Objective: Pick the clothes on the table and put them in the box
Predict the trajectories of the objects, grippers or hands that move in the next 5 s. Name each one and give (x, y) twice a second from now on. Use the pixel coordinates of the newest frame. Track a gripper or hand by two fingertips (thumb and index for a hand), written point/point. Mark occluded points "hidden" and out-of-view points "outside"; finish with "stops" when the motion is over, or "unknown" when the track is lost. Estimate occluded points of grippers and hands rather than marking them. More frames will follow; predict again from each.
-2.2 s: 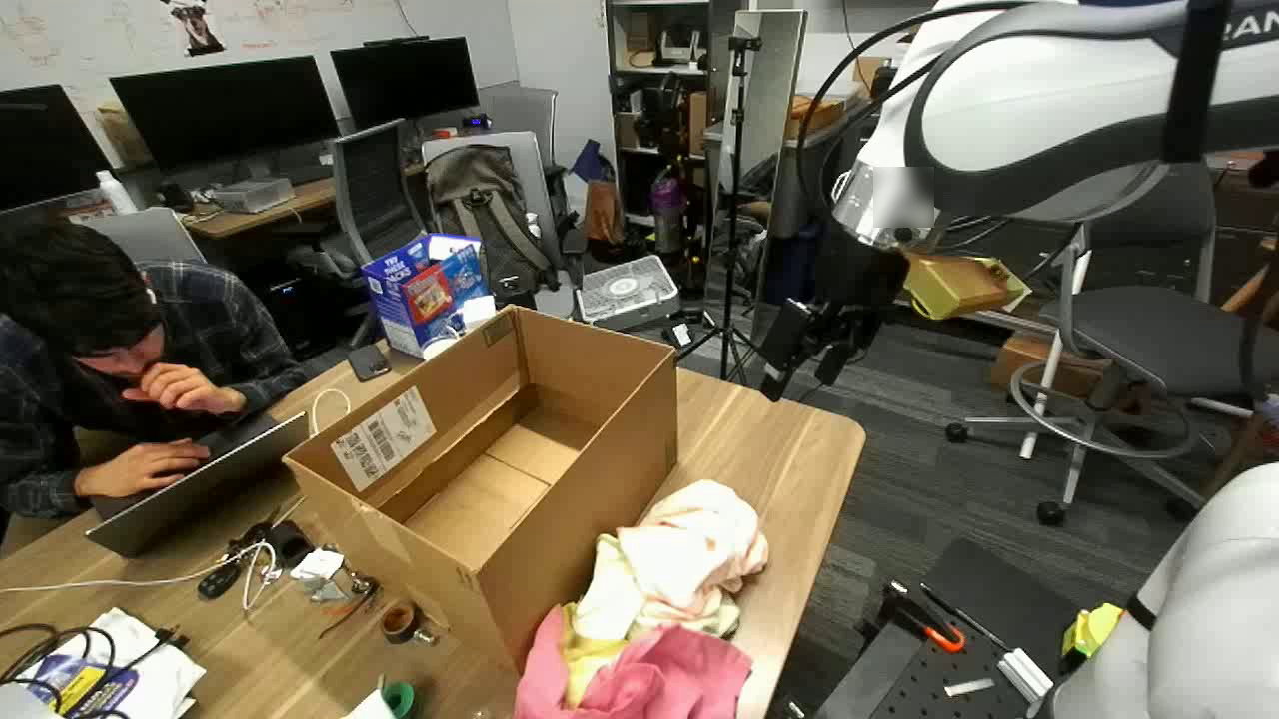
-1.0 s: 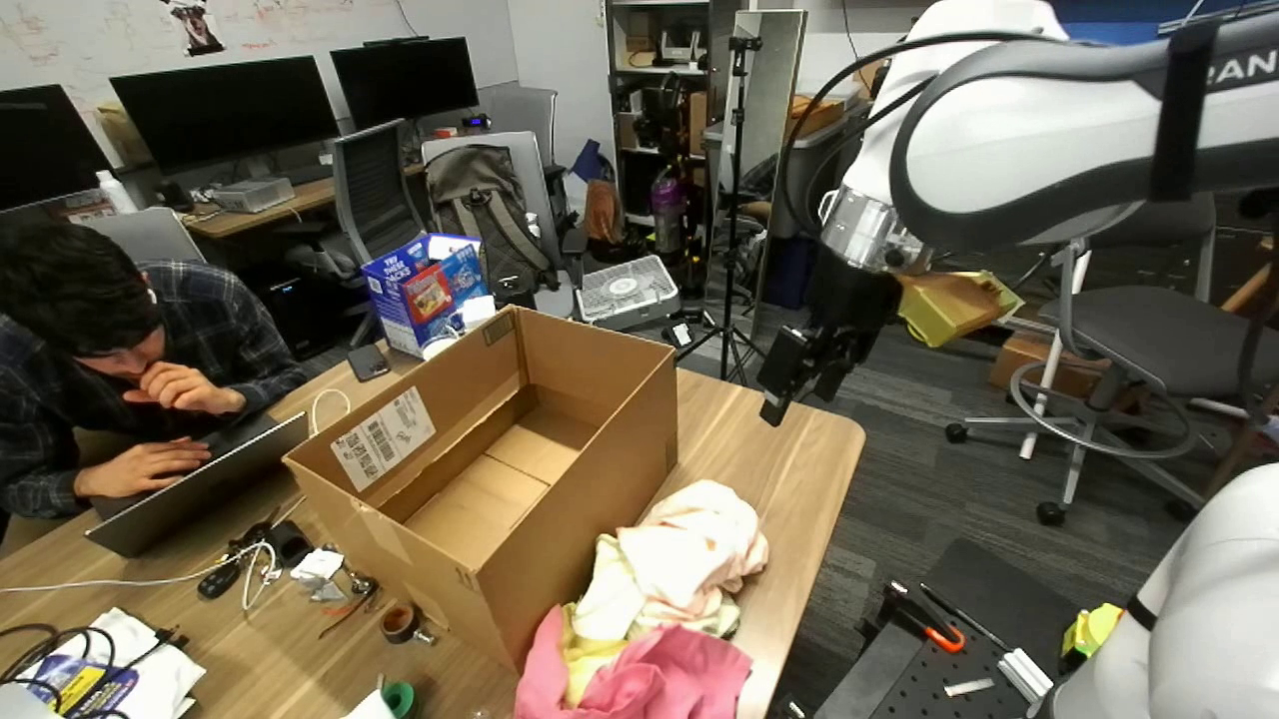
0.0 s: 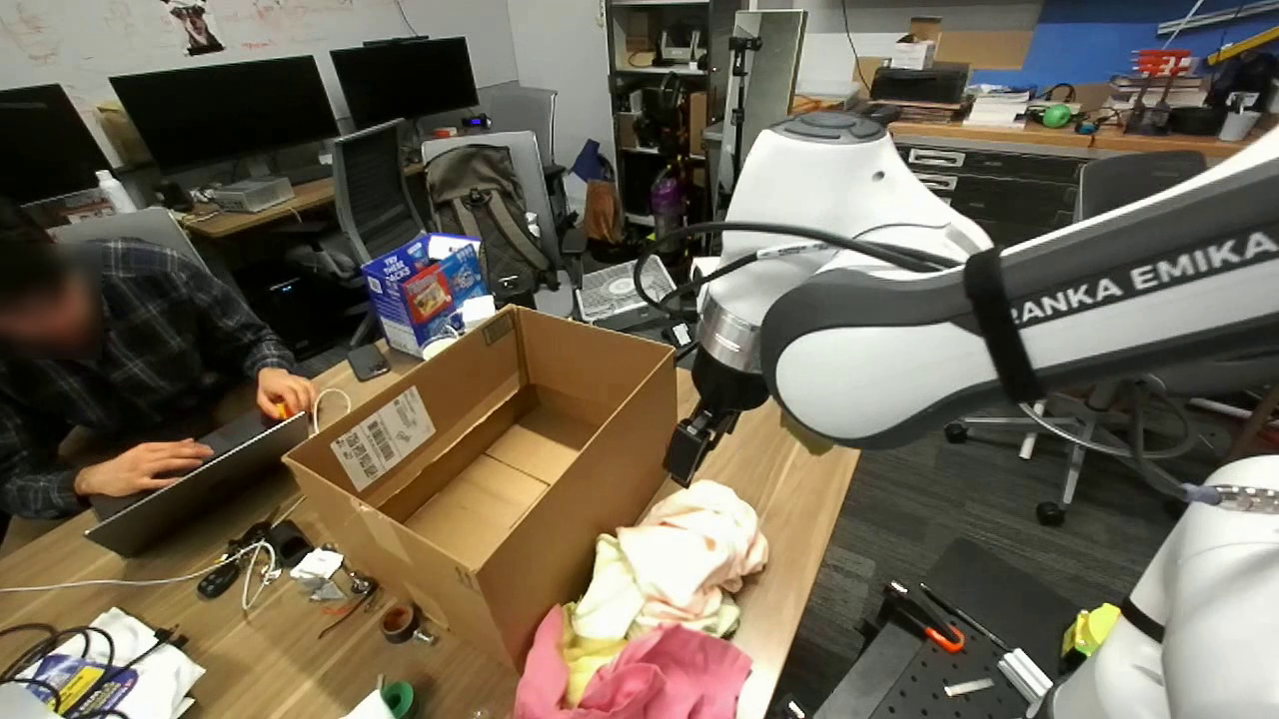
hand on the left: (184, 443)/(212, 451) (179, 446)/(205, 453) (174, 448)/(199, 454) (169, 450)/(193, 457) (167, 454)/(189, 465) (158, 465)/(183, 472) (159, 467)/(191, 470) (156, 471)/(188, 473) (155, 473)/(186, 475) (174, 459)/(209, 459) (140, 479)/(174, 483)
hand on the right: (266, 409)/(286, 415) (238, 387)/(248, 383) (210, 365)/(210, 351) (174, 325)/(164, 302) (103, 210)/(87, 187) (185, 364)/(177, 377) (221, 429)/(216, 454) stops
gripper: (722, 427)/(684, 478) (725, 435)/(684, 482) (752, 454)/(709, 501) (784, 492)/(745, 545) (781, 549)/(743, 604) (744, 559)/(702, 604) (730, 544)/(697, 589) (726, 560)/(701, 609) (688, 562)/(666, 615) (677, 549)/(658, 599) (682, 544)/(674, 564)

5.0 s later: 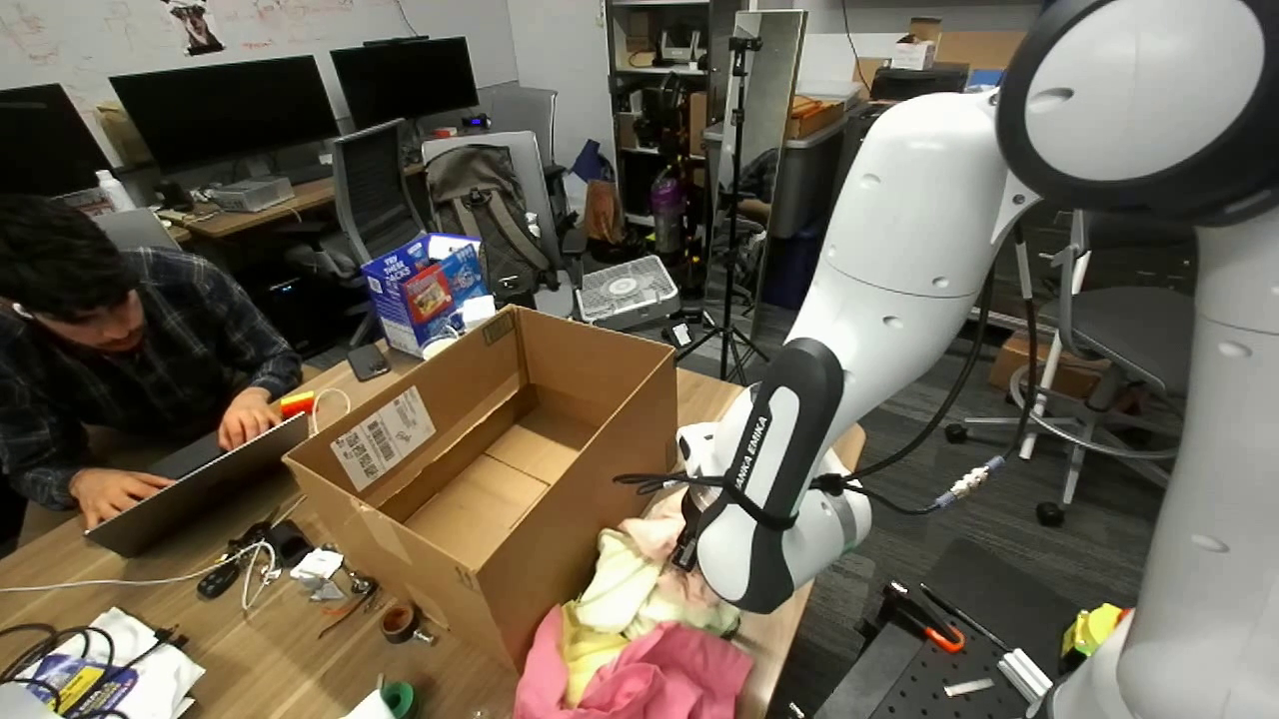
peach cloth: (687, 557) (686, 550) (677, 531) (669, 516) (658, 497) (647, 447) (614, 435) (566, 441) (516, 431) (461, 401) (424, 362)
pale green towel: (639, 595) (641, 591) (642, 583) (639, 568) (626, 547) (620, 510) (574, 491) (501, 491) (435, 479) (373, 445) (333, 393)
gripper: (682, 544)/(674, 564) (668, 533)/(666, 537) (640, 489)/(638, 492) (612, 461)/(608, 463) (586, 420)/(582, 422) (609, 337)/(604, 338) (575, 309)/(569, 309) (505, 271)/(498, 269) (441, 243)/(432, 240) (368, 182)/(357, 177) (315, 110)/(304, 103)

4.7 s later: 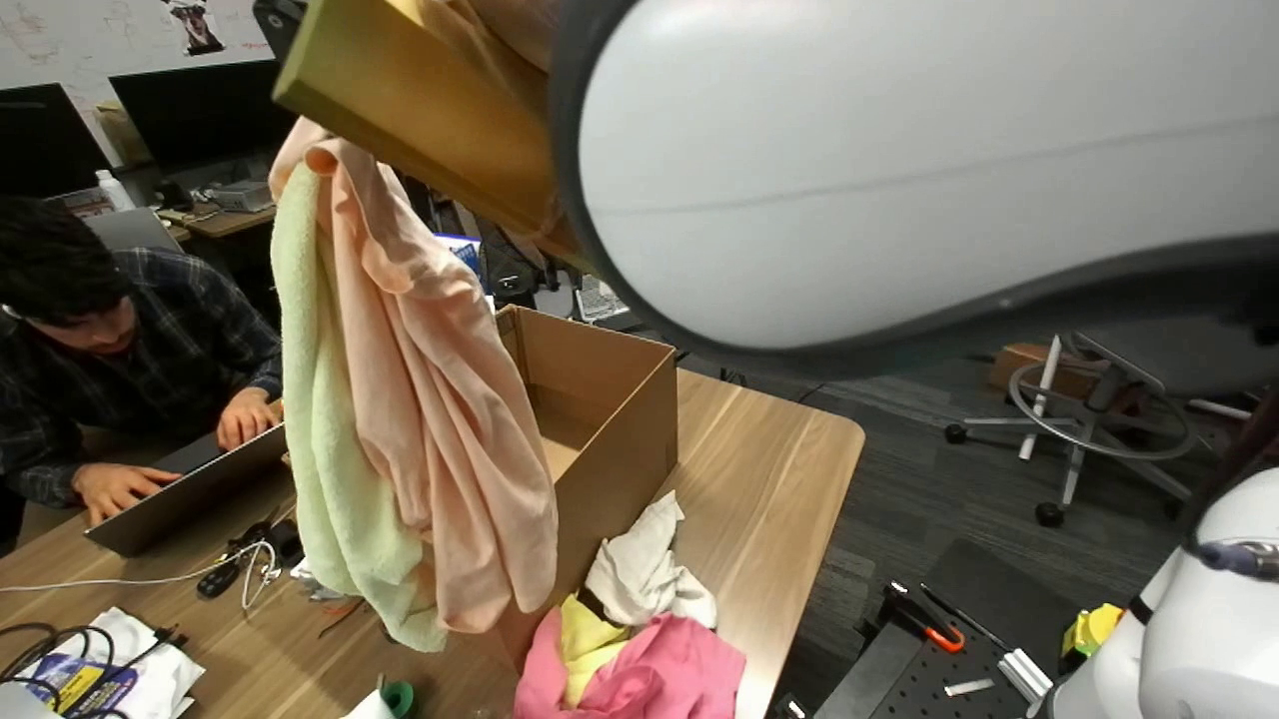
peach cloth: (436, 387) (420, 349) (420, 310) (417, 283) (406, 272) (405, 273) (410, 292) (453, 427) (486, 525) stops
pale green towel: (350, 423) (326, 378) (332, 330) (328, 297) (320, 279) (323, 276) (335, 290) (406, 416) (458, 507) stops
hand on the left: (144, 473)/(182, 475) (146, 473)/(184, 475) (150, 467)/(184, 475) (169, 458)/(202, 461) (164, 459)/(186, 469) (168, 453)/(189, 463) (172, 447)/(192, 457) (173, 447)/(194, 457) stops
gripper: (343, 157)/(332, 151) (316, 96)/(305, 89) (318, 55)/(307, 47) (316, 5)/outside outside outside outside outside outside (456, 88)/outside (571, 149)/(471, 113)

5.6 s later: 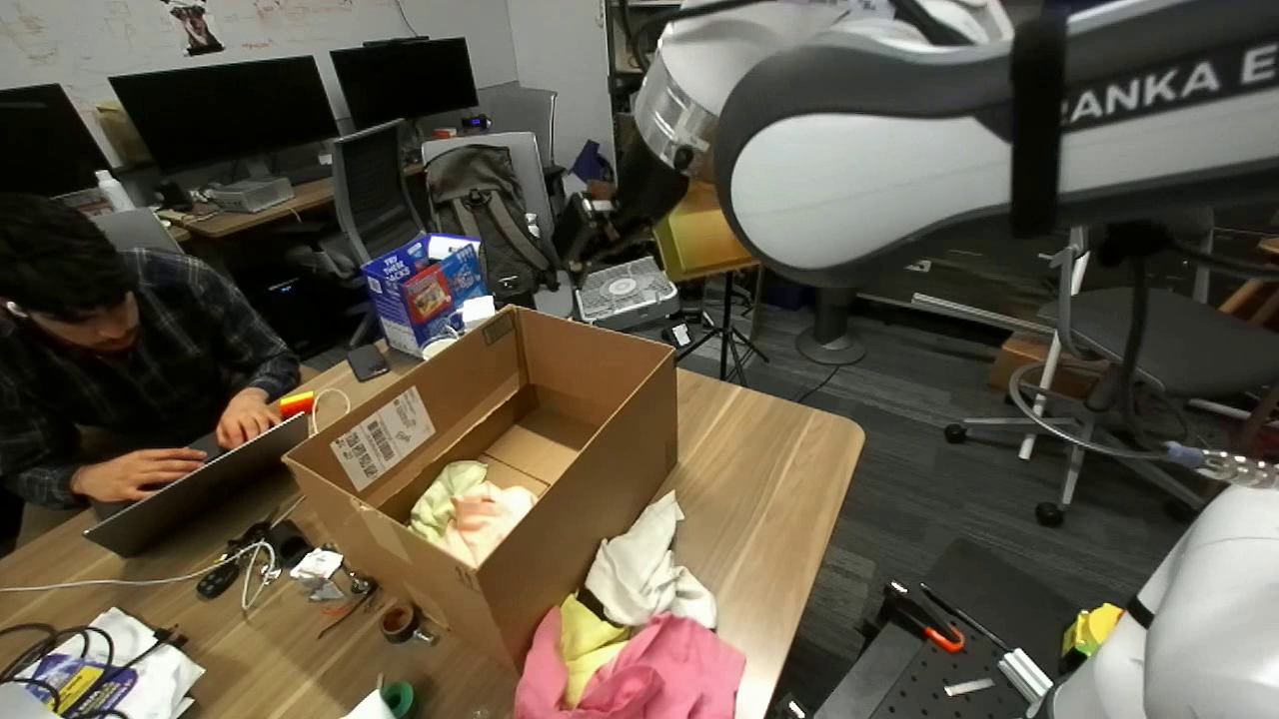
hand on the left: (176, 453)/(206, 455) (176, 451)/(204, 457) (176, 451)/(204, 457) (175, 453)/(203, 457) (173, 454)/(201, 458) (171, 455)/(200, 460) (158, 463)/(190, 468) (142, 472)/(172, 480) (135, 473)/(161, 487) stops
gripper: (655, 258)/(578, 274) (704, 345)/(646, 384) (719, 393)/(673, 443) (715, 449)/(682, 505) (734, 496)/(711, 556) (730, 559)/(708, 619) (716, 609)/(687, 664) (697, 643)/(666, 698) (679, 643)/(651, 698) (676, 621)/(651, 674) (701, 611)/(685, 665)

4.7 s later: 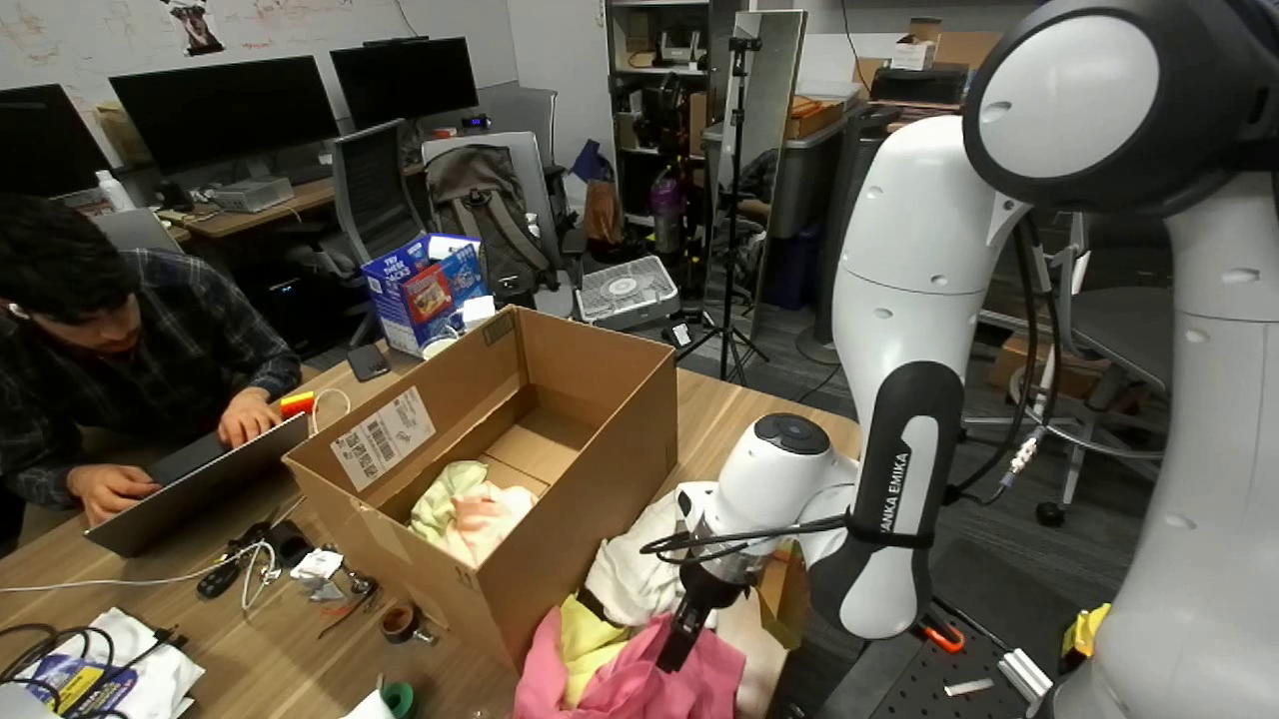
hand on the left: (132, 473)/(160, 487) (132, 473)/(156, 491) (134, 473)/(160, 485) (169, 445)/(184, 463) (174, 449)/(189, 463) (162, 458)/(183, 467) (147, 468)/(176, 471) stops
gripper: (684, 614)/(663, 667) (704, 622)/(690, 677) (708, 666)/outside (710, 671)/outside (726, 631)/(716, 684) (730, 621)/(723, 676) (729, 617)/(731, 675) (727, 621)/(734, 682) (729, 628)/(739, 690) (732, 655)/(737, 685) (731, 669)/(731, 669)

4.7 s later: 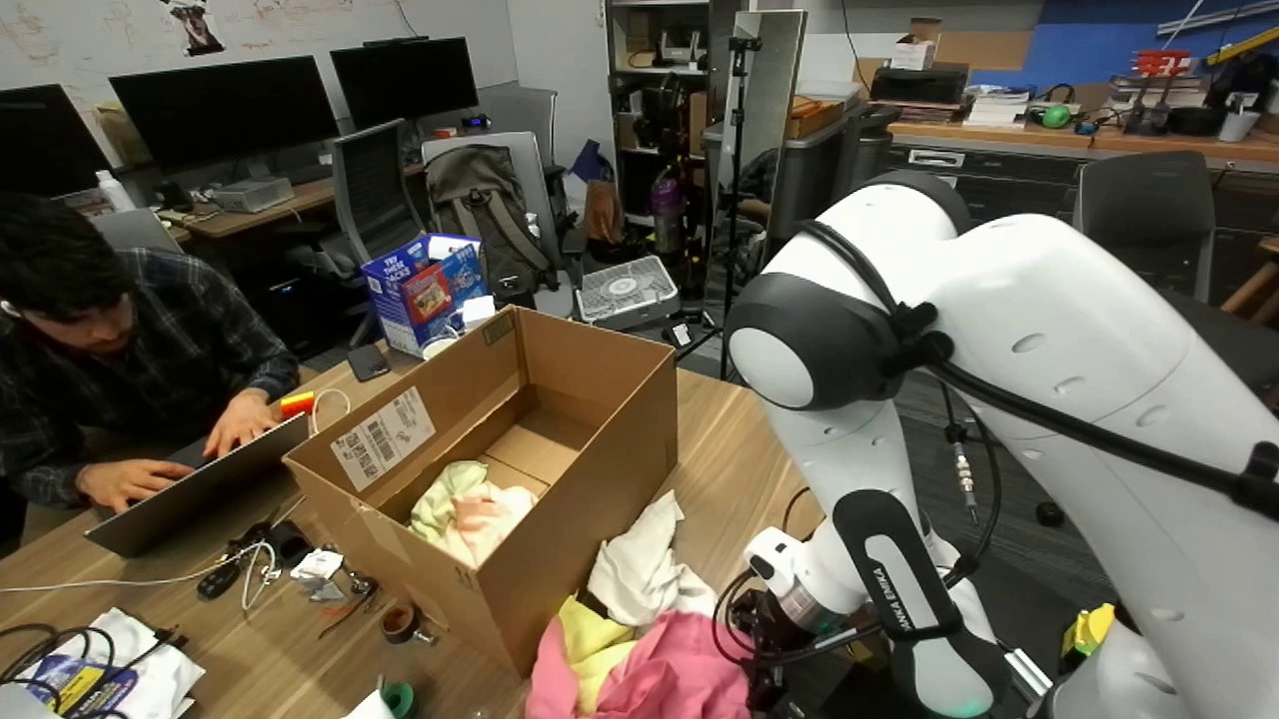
pink towel: (652, 685) (652, 685) (631, 676) (608, 666) (594, 631) (588, 576) (582, 521) (553, 505) (498, 507) (445, 448) (355, 425)
hand on the left: (158, 467)/(192, 471) (133, 477)/(166, 486) (138, 475)/(171, 483) (145, 473)/(178, 478) (148, 471)/(182, 476) (149, 470)/(182, 476) (150, 469)/(182, 477) (148, 469)/(180, 477) (148, 469)/(181, 476) (138, 472)/(166, 482) (136, 473)/(164, 485)
gripper: (732, 666)/(734, 677) (729, 669)/(729, 669) (694, 675)/(694, 675) (616, 617)/(616, 617) (565, 508)/(565, 508) (540, 419)/(540, 419) (524, 368)/(524, 368) (475, 342)/(475, 342) (404, 311)/(404, 311) (304, 223)/(304, 223) (190, 136)/(190, 136)

